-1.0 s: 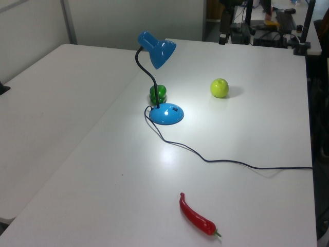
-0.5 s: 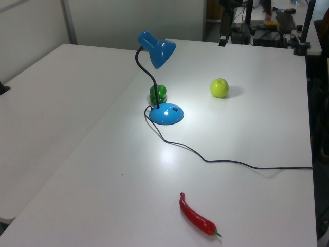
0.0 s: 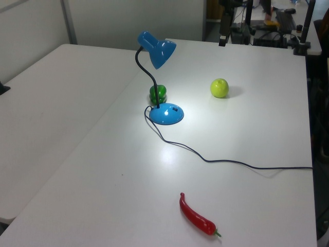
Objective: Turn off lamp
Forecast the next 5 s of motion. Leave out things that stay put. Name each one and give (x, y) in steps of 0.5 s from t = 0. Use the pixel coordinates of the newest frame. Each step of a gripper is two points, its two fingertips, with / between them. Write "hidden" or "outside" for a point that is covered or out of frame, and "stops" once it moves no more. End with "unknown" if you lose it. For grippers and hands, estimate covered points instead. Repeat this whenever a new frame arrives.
gripper: (225, 37)/(222, 46) (223, 43)/(222, 47) (223, 45)/(222, 46) (217, 60)/(217, 60) (207, 76)/(207, 76) (193, 86)/(193, 86) (183, 93)/(183, 93) (179, 100)/(179, 100) (177, 106)/(177, 106) (177, 109)/(177, 110) (178, 110)/(178, 110)

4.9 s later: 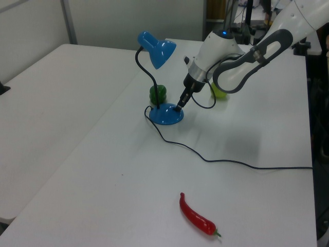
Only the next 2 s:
gripper: (178, 110)/(178, 110) (186, 112)/(186, 112) (212, 93)/(211, 95) (230, 64)/(227, 73) (232, 39)/(226, 48)

